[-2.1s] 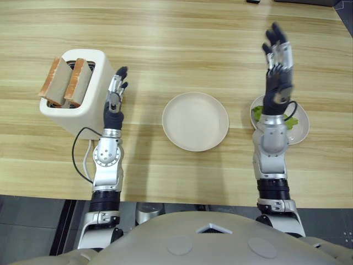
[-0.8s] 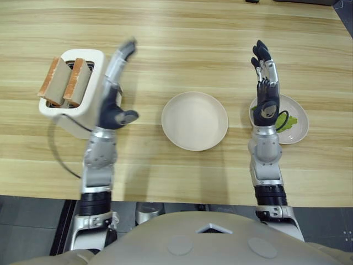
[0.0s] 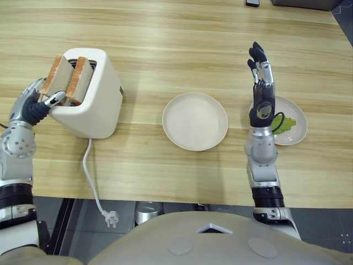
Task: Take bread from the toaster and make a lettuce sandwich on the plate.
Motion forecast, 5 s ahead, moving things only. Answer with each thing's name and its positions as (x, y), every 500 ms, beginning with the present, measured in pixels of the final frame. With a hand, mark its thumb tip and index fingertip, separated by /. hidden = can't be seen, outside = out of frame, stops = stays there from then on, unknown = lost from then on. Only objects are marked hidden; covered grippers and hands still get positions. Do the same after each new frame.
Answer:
bread slice: (58, 81) (58, 78) (64, 64) (112, 73) (206, 132) (202, 121) stops
bread slice: (79, 82) (77, 83) (73, 87) (76, 87) (78, 86) stops
green lettuce leaf: (274, 121) (274, 121) (274, 121) (274, 121) (276, 121) (275, 120) (275, 120) (280, 126) (260, 98) (204, 118) (204, 121)
glossy shallow dish: (278, 120) (278, 120) (278, 120) (279, 120) (282, 120) (282, 119) (283, 119) (292, 126) (288, 124) stops
left robot hand: (64, 93)/(45, 80) (60, 87)/(46, 75) (58, 67)/(53, 54) (104, 66)/(103, 54) (199, 112)/(201, 107) (197, 104)/(196, 100) (196, 103)/(186, 97) (153, 75)/(137, 36) (129, 71)/(110, 34) (91, 59)/(72, 19) (80, 61)/(62, 20)
right robot hand: (265, 109)/(255, 43) (263, 112)/(251, 44) (256, 114)/(244, 45) (260, 108)/(254, 42) (280, 89)/(293, 31) (274, 115)/(286, 87) (263, 129)/(270, 101) (266, 123)/(270, 112) (254, 100)/(252, 88) (197, 125)/(193, 117) (195, 139)/(185, 119)

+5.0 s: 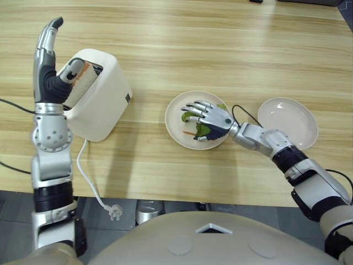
white toaster: (87, 95) (87, 95) (88, 95) (90, 94) (93, 94) (96, 93) stops
bread slice: (203, 122) (203, 122) (203, 122) (203, 122) (204, 122) (205, 123) (206, 126) (208, 128) (204, 130) (195, 129) (192, 122)
bread slice: (78, 86) (78, 85) (77, 81) (104, 83) (170, 103) (209, 114) (209, 113) (210, 111) (207, 116) (199, 121) (197, 114)
green lettuce leaf: (204, 121) (204, 121) (204, 121) (204, 122) (204, 122) (205, 123) (207, 125) (209, 127) (204, 129) (194, 128) (190, 120)
beige plate: (199, 120) (199, 120) (199, 120) (199, 120) (200, 121) (202, 122) (203, 124) (205, 125) (202, 126) (194, 124) (190, 116)
left robot hand: (80, 61)/(62, 20) (75, 85)/(52, 55) (81, 93)/(64, 73) (103, 86)/(92, 69) (168, 96)/(158, 84) (206, 102)/(198, 94) (207, 100)/(199, 94) (207, 99)/(199, 94) (209, 106)/(200, 98) (206, 113)/(198, 102) (208, 88)/(203, 60)
right robot hand: (195, 139)/(185, 119) (212, 123)/(207, 71) (221, 115)/(223, 56) (228, 111)/(231, 55) (250, 102)/(258, 47) (257, 106)/(263, 54) (241, 127)/(237, 84) (224, 149)/(211, 113) (222, 155)/(207, 123) (222, 157)/(206, 124) (225, 150)/(210, 114)

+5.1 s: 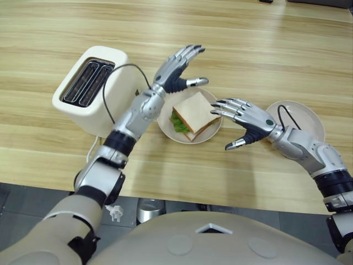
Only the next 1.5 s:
white toaster: (97, 92) (95, 93) (94, 95) (93, 98)
bread slice: (191, 120) (190, 120) (189, 116) (186, 96)
bread slice: (197, 113) (196, 113) (194, 108) (190, 88)
green lettuce leaf: (190, 118) (189, 118) (188, 114) (185, 93)
beige plate: (190, 115) (188, 115) (187, 111) (184, 91)
glossy shallow dish: (294, 128) (294, 128) (291, 126) (286, 123)
left robot hand: (208, 81)/(204, 49) (181, 152)/(185, 146) (175, 166)/(179, 162) (178, 128)/(181, 124)
right robot hand: (226, 148)/(211, 112) (212, 161)/(205, 153) (198, 165)/(191, 158) (193, 127)/(188, 121)

